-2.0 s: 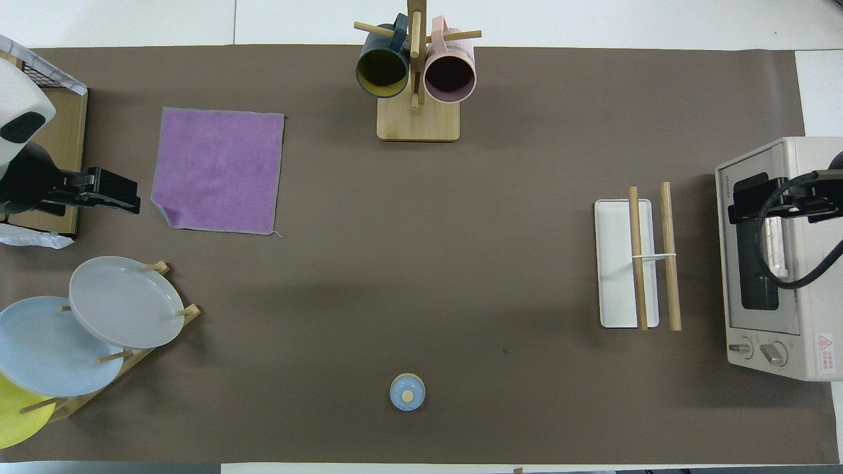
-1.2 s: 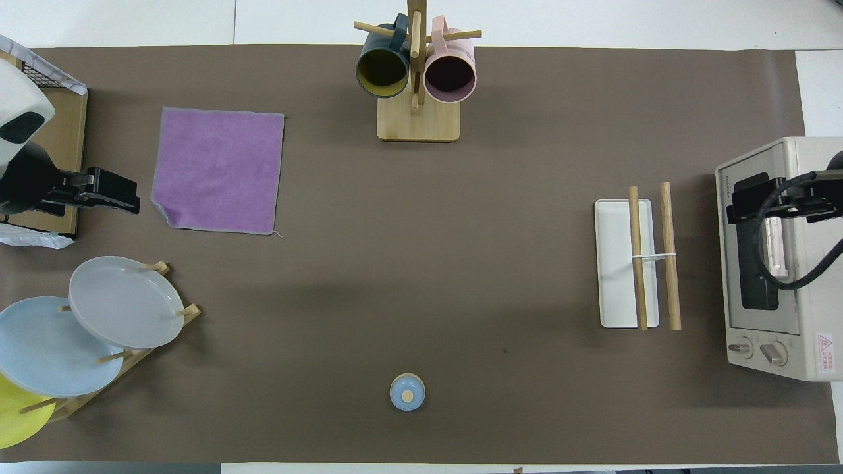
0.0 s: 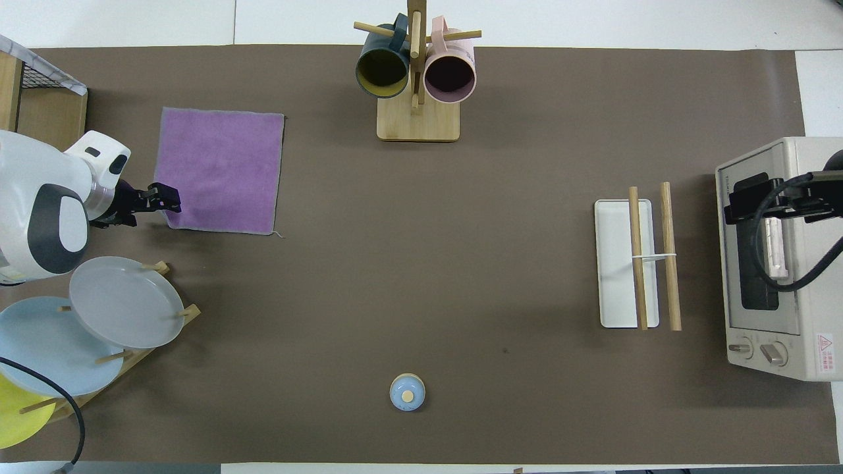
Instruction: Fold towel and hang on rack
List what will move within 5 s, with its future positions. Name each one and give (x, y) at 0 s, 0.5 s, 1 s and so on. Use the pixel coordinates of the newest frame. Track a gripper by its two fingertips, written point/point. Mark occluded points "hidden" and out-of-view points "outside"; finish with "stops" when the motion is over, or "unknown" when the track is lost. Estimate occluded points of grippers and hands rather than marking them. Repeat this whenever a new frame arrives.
purple and grey towel: (220, 171) (220, 171) (220, 171) (220, 171) (220, 171) (222, 170) (239, 171) (248, 173) stops
robot's left gripper: (174, 205)/(134, 218) (175, 204)/(146, 214) (169, 201)/(147, 209) (159, 205)/(156, 206) (154, 205)/(153, 206) (151, 192)/(150, 192) (211, 181)/(210, 181) (263, 216)/(257, 215) (235, 199)/(190, 196) (227, 177)/(183, 179) (237, 178)/(195, 178)
robot's right gripper: (807, 212)/(732, 214) (806, 212)/(732, 214) (799, 221)/(725, 223) (796, 225)/(723, 228) (796, 226)/(723, 229) (796, 226)/(722, 229) (793, 228)/(720, 230) (790, 233)/(718, 236) (791, 241)/(719, 243) (780, 236)/(711, 237) (751, 221)/(685, 222)

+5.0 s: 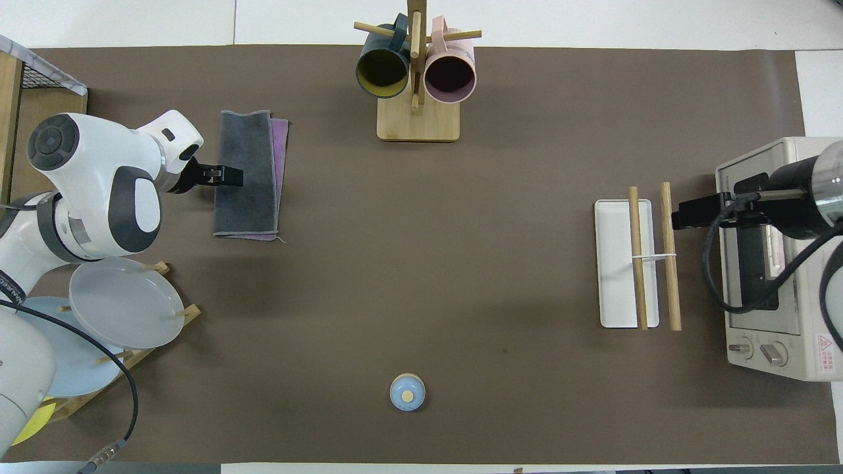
purple and grey towel: (250, 175) (250, 175) (250, 175) (249, 175) (237, 177) (267, 175) (284, 164) (310, 173) (323, 183) (327, 187) (329, 189)
robot's left gripper: (237, 178)/(195, 178) (239, 183)/(202, 183) (232, 186)/(217, 186) (230, 186)/(227, 186) (219, 163)/(216, 165) (248, 157)/(245, 161) (264, 139)/(264, 144) (298, 148)/(299, 153) (314, 160)/(315, 165) (319, 163)/(320, 168) (319, 165)/(321, 169)
robot's right gripper: (747, 220)/(683, 221) (638, 221)/(580, 220) (584, 221)/(532, 209) (555, 230)/(505, 209) (548, 230)/(501, 204) (524, 224)/(491, 178) (463, 233)/(448, 171) (407, 231)/(401, 169) (391, 221)/(386, 158) (373, 211)/(369, 148) (363, 188)/(361, 162)

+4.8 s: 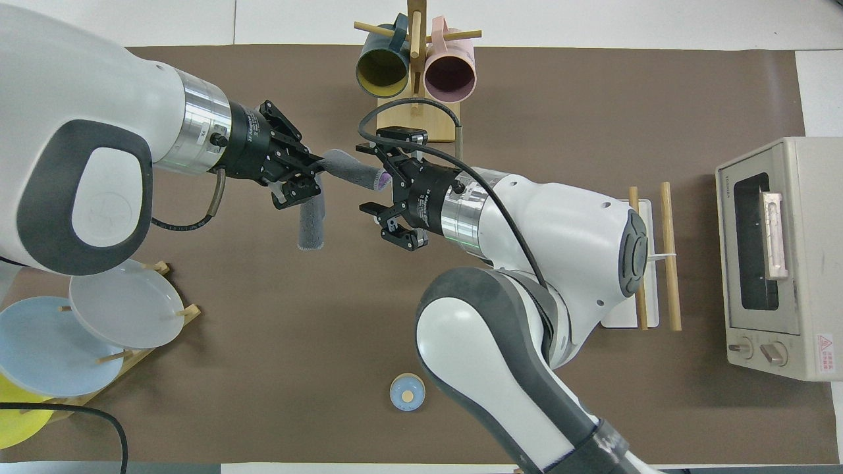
purple and grey towel: (329, 188) (332, 191) (368, 209) (402, 227) (443, 236) (594, 245) (627, 244) (647, 245) (657, 248) (643, 253) (646, 253)
robot's left gripper: (319, 164)/(321, 169) (320, 166)/(321, 170) (319, 164)/(325, 187) (285, 143)/(291, 206) (203, 135)/(187, 196) (166, 148)/(120, 185) (141, 173)/(77, 191) (143, 213)/(72, 221) stops
robot's right gripper: (367, 202)/(363, 150) (361, 176)/(361, 174) (361, 178)/(360, 176) (405, 208)/(404, 207) (515, 220)/(514, 220) (624, 234)/(623, 234) (673, 232)/(672, 232) (718, 239)/(717, 239) (712, 246)/(711, 247) (730, 244)/(697, 252) (785, 223)/(725, 238)

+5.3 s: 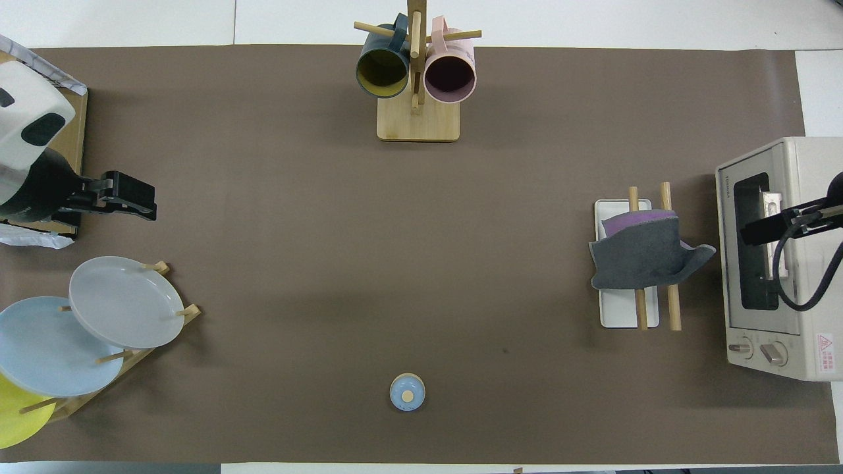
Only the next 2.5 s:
robot's right gripper: (819, 214)/(752, 232) (819, 223)/(749, 234) (838, 215)/(764, 223) (841, 208)/(766, 214) outside/(768, 212) outside/(771, 209)

